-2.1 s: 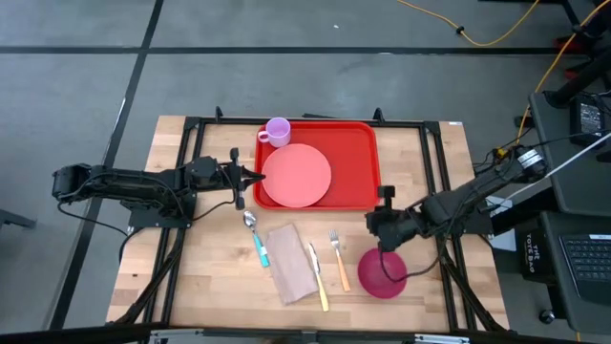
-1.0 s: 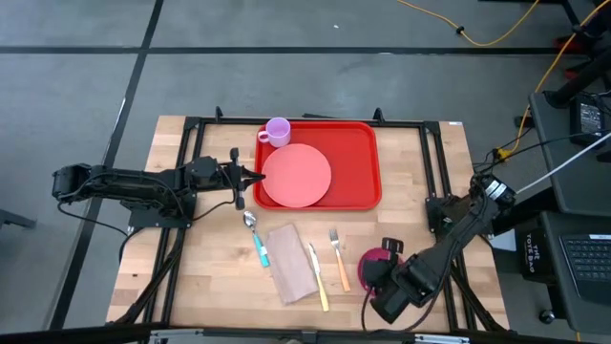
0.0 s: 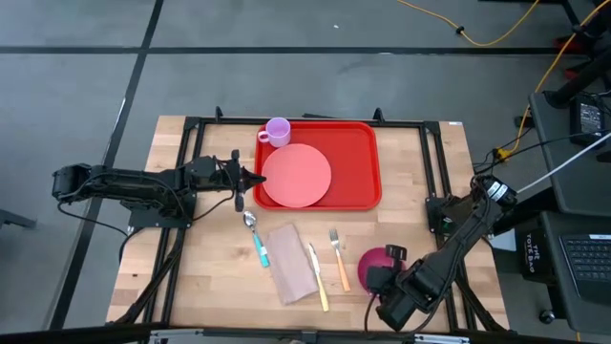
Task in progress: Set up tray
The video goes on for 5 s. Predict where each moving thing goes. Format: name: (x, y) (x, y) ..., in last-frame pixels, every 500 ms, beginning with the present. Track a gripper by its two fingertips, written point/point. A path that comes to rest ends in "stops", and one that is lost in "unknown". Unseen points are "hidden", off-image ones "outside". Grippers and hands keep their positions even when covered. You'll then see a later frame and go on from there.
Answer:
magenta bowl: (382, 272) (382, 272) (382, 272) (382, 272) (382, 272) (381, 272) (376, 266) (378, 258) (370, 246) (355, 233) (339, 212)
robot's right gripper: (379, 283)/(379, 282) (375, 288)/(375, 283) (373, 298)/(374, 283) (372, 301)/(374, 287) (367, 299)/(369, 286) (370, 298)/(372, 285) (370, 293)/(371, 284) (375, 284)/(375, 284) (370, 277)/(370, 276) (365, 258)/(365, 257) (351, 241)/(350, 241)

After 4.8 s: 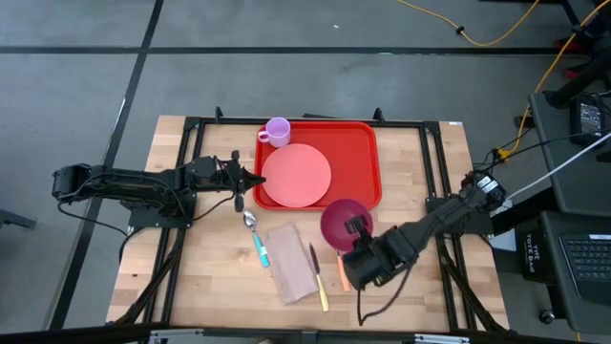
magenta bowl: (347, 226) (329, 192) (313, 165) (306, 164) (300, 162) stops
robot's right gripper: (357, 249)/(357, 249) (335, 216)/(334, 215) (321, 191)/(321, 190) (310, 195)/(310, 195) (309, 184)/(309, 183) stops

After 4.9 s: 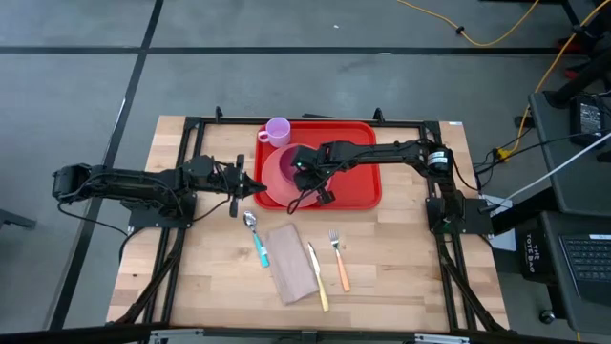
robot's right gripper: (307, 187)/(307, 186) (307, 187)/(307, 185) (305, 186)/(304, 184) (304, 186)/(303, 184) (305, 189)/(302, 181) (303, 188)/(300, 179) (300, 183)/(297, 173) (307, 175)/(304, 164) (305, 165)/(304, 161) (306, 163)/(306, 162) (321, 162)/(321, 161)

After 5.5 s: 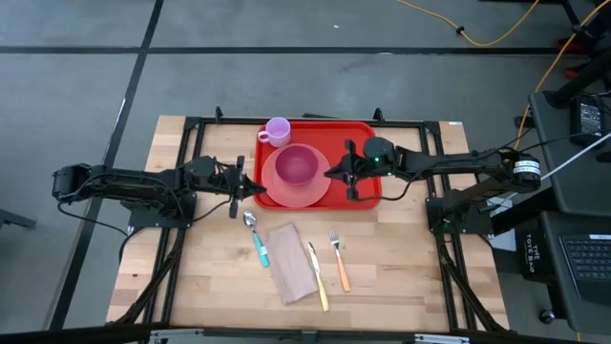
robot's left gripper: (267, 190)/(267, 191) (267, 190)/(267, 190) (267, 186)/(267, 186) (267, 199)/(267, 199) (266, 206)/(266, 206) stops
robot's right gripper: (324, 176)/(324, 174) (322, 184)/(322, 183) (325, 220)/(325, 220) (322, 251)/(322, 251) (309, 268)/(309, 268) (308, 294)/(308, 294) (310, 296)/(310, 294) (312, 298)/(309, 289) (313, 299)/(310, 287) (316, 297)/(313, 285) (321, 293)/(317, 282)

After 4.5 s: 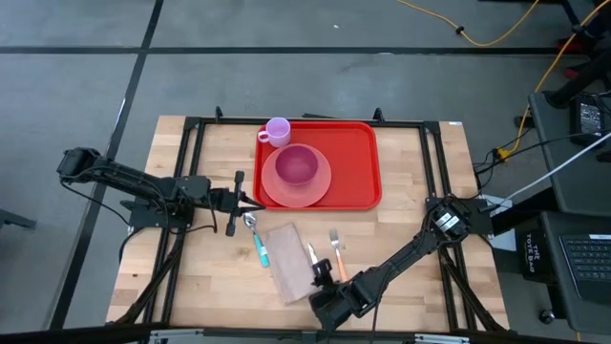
robot's right gripper: (317, 296)/(313, 285) (321, 293)/(317, 282) (322, 290)/(317, 279) (320, 289)/(315, 279) (317, 290)/(313, 280) (319, 289)/(314, 279) (316, 285)/(311, 276) (313, 287)/(308, 278) (311, 288)/(305, 279) (306, 289)/(302, 282) (303, 288)/(302, 287)

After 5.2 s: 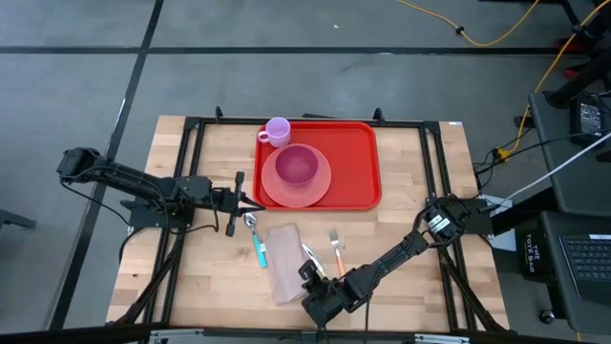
pale pink cloth napkin: (287, 264) (293, 262) (300, 254) (311, 236) (324, 208) (337, 181) (344, 162) (350, 145) (352, 137) (351, 141) (349, 146)
robot's right gripper: (303, 287)/(303, 286) (305, 280)/(305, 280) (304, 259)/(304, 259) (311, 234)/(311, 234) (328, 206)/(328, 206) (348, 171)/(348, 171) (365, 155)/(365, 155) (362, 135)/(362, 135) (362, 113)/(362, 113) (353, 138)/(354, 138) (355, 149)/(355, 149)

